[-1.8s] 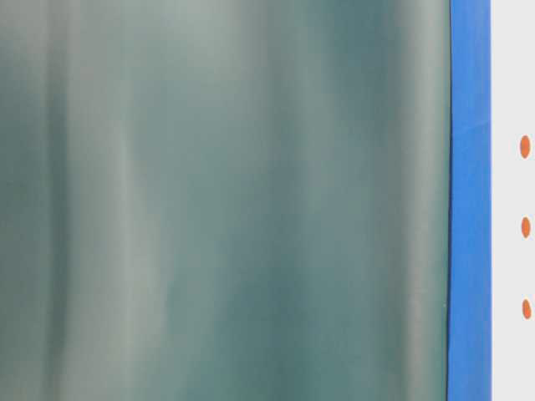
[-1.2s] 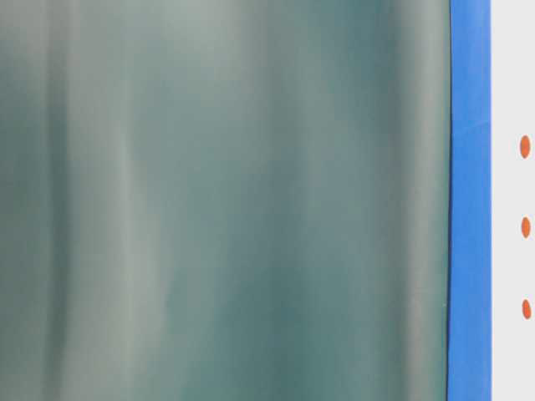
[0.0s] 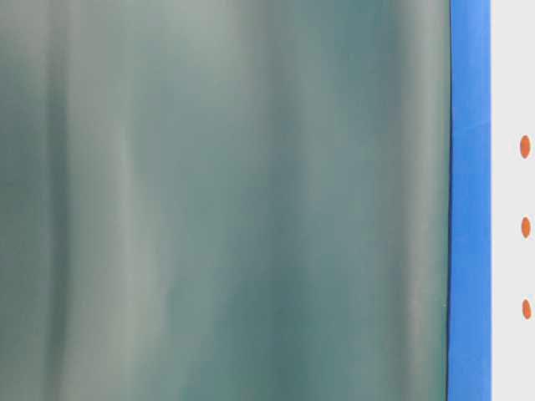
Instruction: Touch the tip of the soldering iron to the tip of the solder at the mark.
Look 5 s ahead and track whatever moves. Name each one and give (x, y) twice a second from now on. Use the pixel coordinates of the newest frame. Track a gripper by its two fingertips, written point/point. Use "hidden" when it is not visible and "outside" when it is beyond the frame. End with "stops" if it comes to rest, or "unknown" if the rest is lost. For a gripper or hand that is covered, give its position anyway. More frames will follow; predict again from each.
red soldering iron: hidden hidden hidden hidden hidden (450, 31) (399, 73) (402, 83) (404, 84) (404, 85) (405, 91)
yellow solder wire: hidden hidden hidden hidden hidden hidden (450, 325) (453, 336) (473, 350) (503, 360) (522, 366)
left gripper: outside outside outside outside outside outside (436, 372)/(429, 361) (437, 382)/(431, 370) (457, 393)/(451, 384) (486, 398)/(481, 393) (505, 399)/(500, 399)
right gripper: outside outside outside outside outside outside (414, 35)/(409, 29) (416, 50)/(411, 44) (417, 51)/(412, 45) (418, 52)/(413, 46) (419, 58)/(414, 52)

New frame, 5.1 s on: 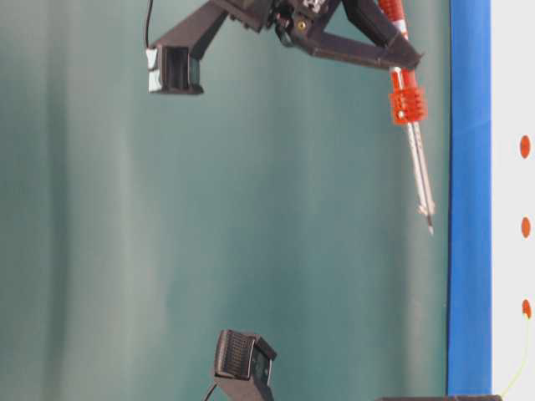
red soldering iron: (406, 94) (459, 155) (483, 172) (485, 170) (486, 169) (486, 169) (486, 169) (486, 169) (486, 169) (472, 165) (415, 146)
yellow solder wire: (522, 366) (522, 366) (522, 366) (522, 366) (522, 366) (522, 366) (522, 366) (521, 365) (480, 370) (438, 373) (442, 374)
right gripper: (420, 61)/(415, 55) (470, 127)/(465, 120) (497, 142)/(491, 136) (499, 139)/(494, 133) (501, 137)/(495, 131) (501, 137)/(495, 131) (501, 137)/(495, 131) (501, 137)/(495, 131) (501, 137)/(495, 131) (487, 134)/(481, 127) (429, 116)/(424, 109)

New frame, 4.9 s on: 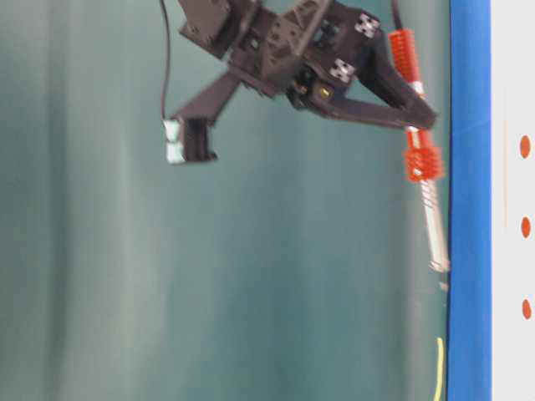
red soldering iron: (421, 150) (393, 130) (383, 121) (390, 116) (415, 106) (447, 95) (480, 84) (489, 89) stops
yellow solder wire: (440, 376) (449, 367) (476, 339) (490, 316) (490, 311) (492, 312) stops
left gripper: outside outside (502, 330)/(496, 317) (504, 320)/(497, 308) (506, 314)/(500, 302) (508, 315)/(502, 302) stops
right gripper: (435, 120)/(430, 114) (409, 100)/(404, 93) (401, 91)/(396, 84) (408, 86)/(403, 79) (432, 75)/(427, 68) (464, 62)/(458, 55) (496, 49)/(490, 42) (504, 53)/(498, 46) stops

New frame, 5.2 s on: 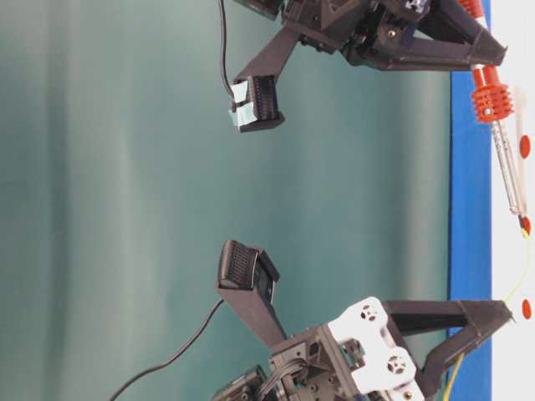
red soldering iron: (489, 91) (489, 91) (489, 91) (489, 91) (476, 85) (424, 63) (405, 47) (411, 41) (416, 37) (436, 27) (479, 11)
yellow solder wire: (495, 312) (495, 312) (495, 312) (449, 314) (428, 317) (432, 318) (434, 309) (447, 281) (461, 271) (464, 267) (466, 268)
left gripper: (511, 315)/(504, 302) (511, 315)/(504, 302) (511, 315)/(504, 302) (454, 334)/(447, 321) (425, 357)/(416, 345) (427, 361)/(418, 350) (441, 329)/(432, 318) (490, 246)/(482, 234) (508, 230)/(501, 219) (510, 223)/(504, 212) (512, 224)/(505, 213)
right gripper: (504, 55)/(498, 48) (504, 55)/(498, 48) (504, 55)/(498, 48) (504, 55)/(498, 48) (490, 51)/(485, 44) (439, 30)/(434, 23) (423, 11)/(418, 5) (429, 5)/(424, 0) (433, 3)/(428, 0) (441, 0)/(436, 0) outside

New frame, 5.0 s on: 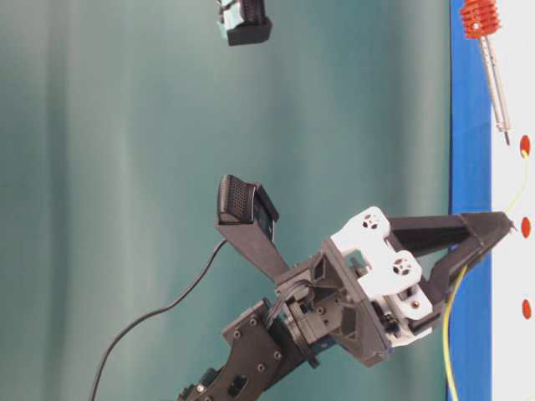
red soldering iron: (478, 12) (489, 7) (490, 8) (491, 9) (492, 10) (492, 10) (492, 10) (492, 10) (467, 16) (377, 5) (349, 8)
yellow solder wire: (466, 268) (466, 269) (466, 269) (466, 269) (466, 269) (467, 269) (465, 271) (416, 287) (401, 303) (389, 315) (430, 333)
left gripper: (512, 224)/(505, 213) (512, 225)/(506, 215) (512, 226)/(506, 215) (512, 226)/(506, 215) (512, 226)/(506, 215) (514, 226)/(506, 215) (511, 228)/(504, 217) (441, 272)/(434, 261) (413, 306)/(405, 295) (396, 336)/(386, 324) outside

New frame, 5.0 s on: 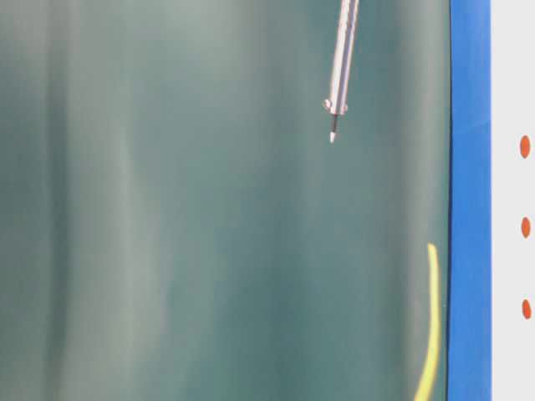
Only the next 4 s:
red soldering iron: (347, 8) (492, 8) hidden hidden hidden hidden hidden hidden hidden

